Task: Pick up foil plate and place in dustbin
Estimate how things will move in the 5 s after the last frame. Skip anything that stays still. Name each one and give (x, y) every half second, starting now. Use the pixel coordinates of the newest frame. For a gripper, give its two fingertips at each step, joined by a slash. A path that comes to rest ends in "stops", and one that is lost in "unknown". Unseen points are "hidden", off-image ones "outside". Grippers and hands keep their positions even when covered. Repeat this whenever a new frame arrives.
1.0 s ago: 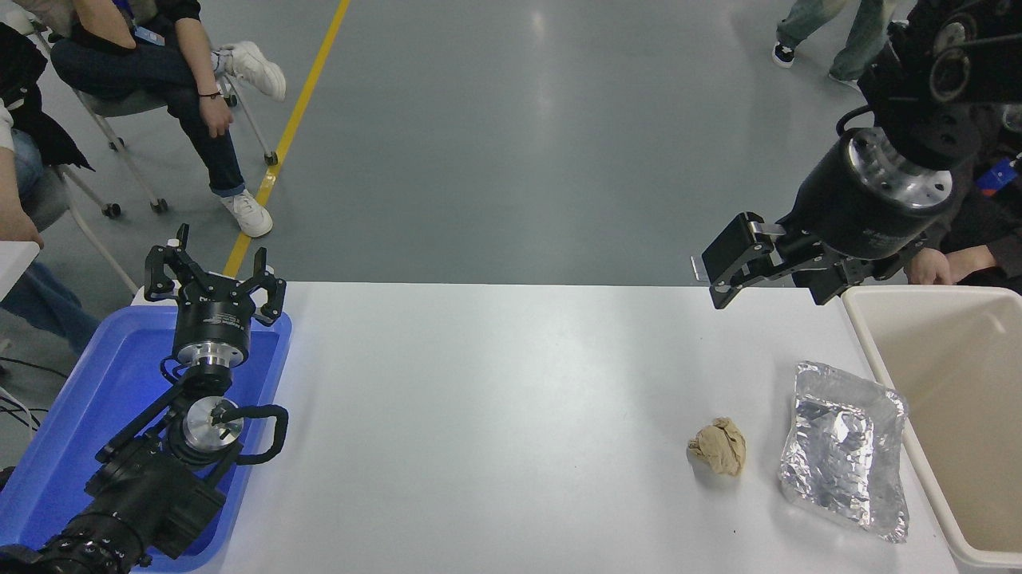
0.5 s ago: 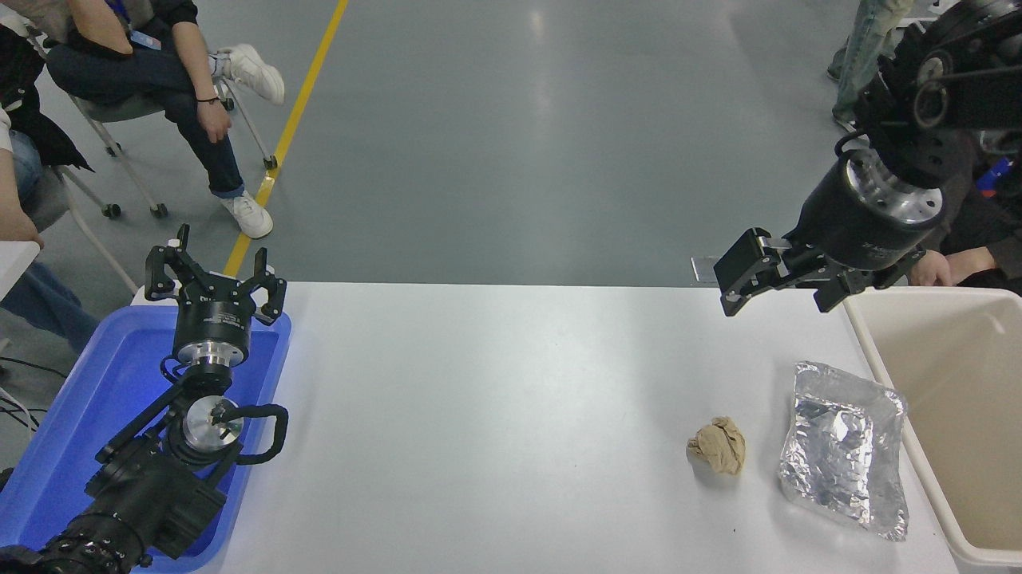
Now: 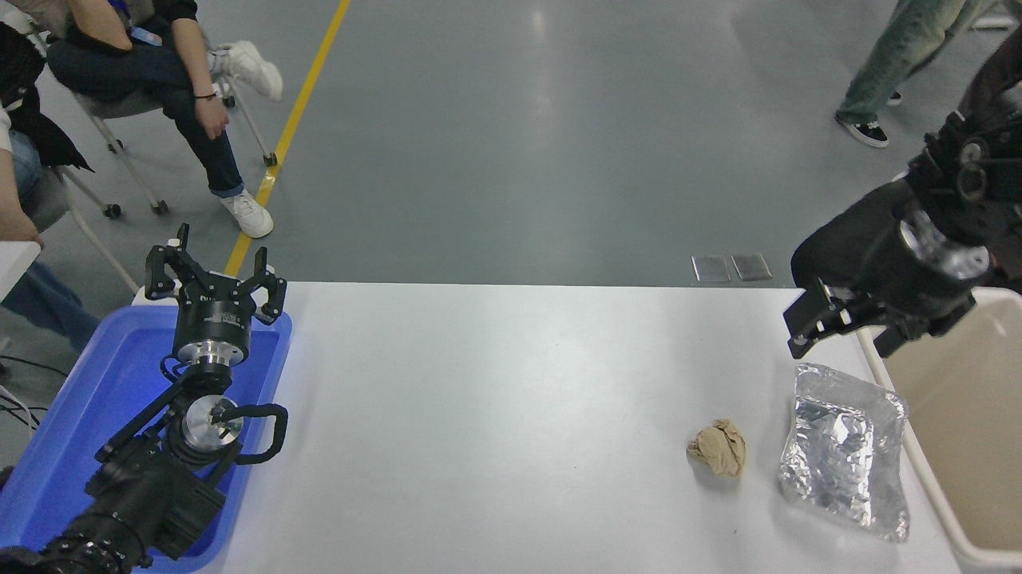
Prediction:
crinkled silver foil plate: (843, 448) (843, 448) (844, 448) (849, 449) (865, 428) (890, 362) (917, 287) (958, 262) (999, 297) (997, 367) hidden
robot's right gripper: (802, 352)/(881, 351) (866, 434)/(941, 442) (874, 455)/(941, 468) (892, 464)/(892, 464) (896, 444)/(896, 444) (936, 336)/(936, 336) (983, 243)/(983, 243) (1020, 244)/(1020, 244) outside outside (1002, 409)/outside

